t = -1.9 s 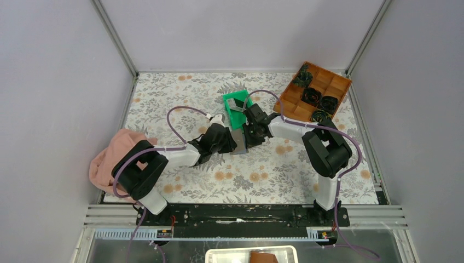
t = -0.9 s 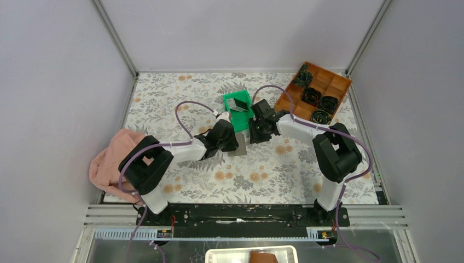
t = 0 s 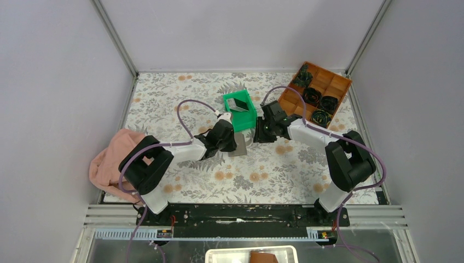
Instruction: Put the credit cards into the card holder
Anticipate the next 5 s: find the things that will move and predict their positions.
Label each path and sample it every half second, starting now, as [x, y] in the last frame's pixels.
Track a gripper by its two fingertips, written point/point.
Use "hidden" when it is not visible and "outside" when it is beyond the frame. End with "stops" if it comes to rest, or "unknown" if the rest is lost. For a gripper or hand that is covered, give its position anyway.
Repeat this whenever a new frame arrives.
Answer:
robot's right gripper: [254, 140]/[259, 141] [251, 138]/[255, 139] [245, 141]/[250, 142] [243, 142]/[247, 143] [240, 140]/[245, 142] [238, 138]/[244, 141] [237, 139]/[243, 140] [236, 140]/[243, 140] [236, 141]/[243, 140] [237, 141]/[242, 140] [232, 143]/[237, 142]

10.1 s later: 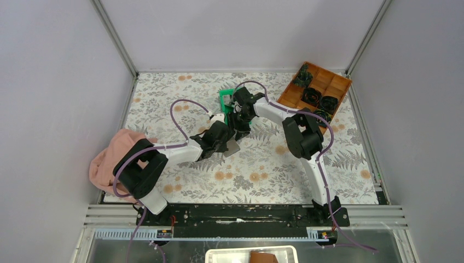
gray card holder: [228, 145] [228, 145] [228, 145] [228, 145] [228, 145] [228, 145] [228, 145] [228, 144] [227, 142] [223, 143] [217, 146]
robot's left gripper: [224, 145]/[224, 145] [224, 144]/[224, 144] [224, 144]/[224, 144] [224, 144]/[224, 144] [224, 144]/[224, 144] [224, 144]/[224, 144] [224, 144]/[224, 144] [224, 144]/[224, 144] [223, 143]/[223, 143] [221, 142]/[221, 142] [212, 145]/[213, 145]
robot's right gripper: [228, 142]/[236, 142] [228, 141]/[236, 142] [227, 142]/[236, 143] [229, 142]/[236, 143] [229, 142]/[236, 143] [229, 143]/[236, 143] [230, 143]/[235, 144] [230, 143]/[234, 144] [221, 138]/[227, 139] [221, 138]/[226, 138] [222, 148]/[227, 148]

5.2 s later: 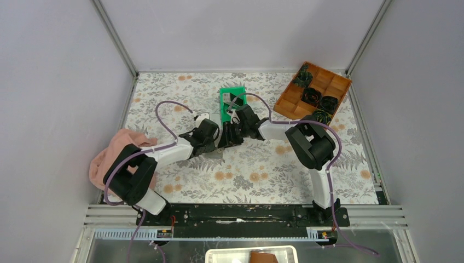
robot's right gripper: [220, 150]/[225, 150] [219, 149]/[226, 149] [220, 149]/[228, 149] [228, 148]/[236, 148] [235, 150]/[243, 151] [234, 149]/[238, 149] [224, 147]/[230, 148] [220, 148]/[225, 150] [217, 147]/[222, 149] [215, 145]/[221, 147] [213, 142]/[219, 144]

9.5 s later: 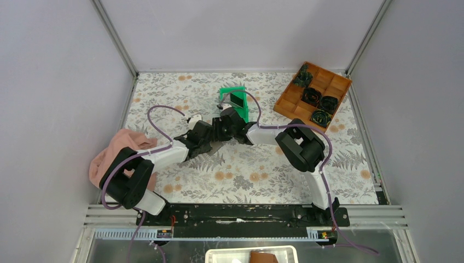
robot's left gripper: [205, 147]/[207, 147] [205, 147]/[207, 147] [205, 147]/[206, 147] [205, 147]/[206, 147] [206, 147]/[206, 147] [206, 147]/[206, 147] [205, 147]/[205, 147] [202, 147]/[202, 147] [202, 149]/[202, 149] [195, 152]/[200, 150] [191, 152]/[193, 151]
robot's right gripper: [210, 140]/[216, 139] [210, 140]/[216, 139] [210, 140]/[216, 139] [211, 141]/[217, 140] [211, 141]/[217, 140] [211, 140]/[217, 140] [211, 140]/[217, 140] [209, 141]/[216, 140] [213, 149]/[220, 147] [219, 150]/[227, 148] [224, 149]/[230, 148]

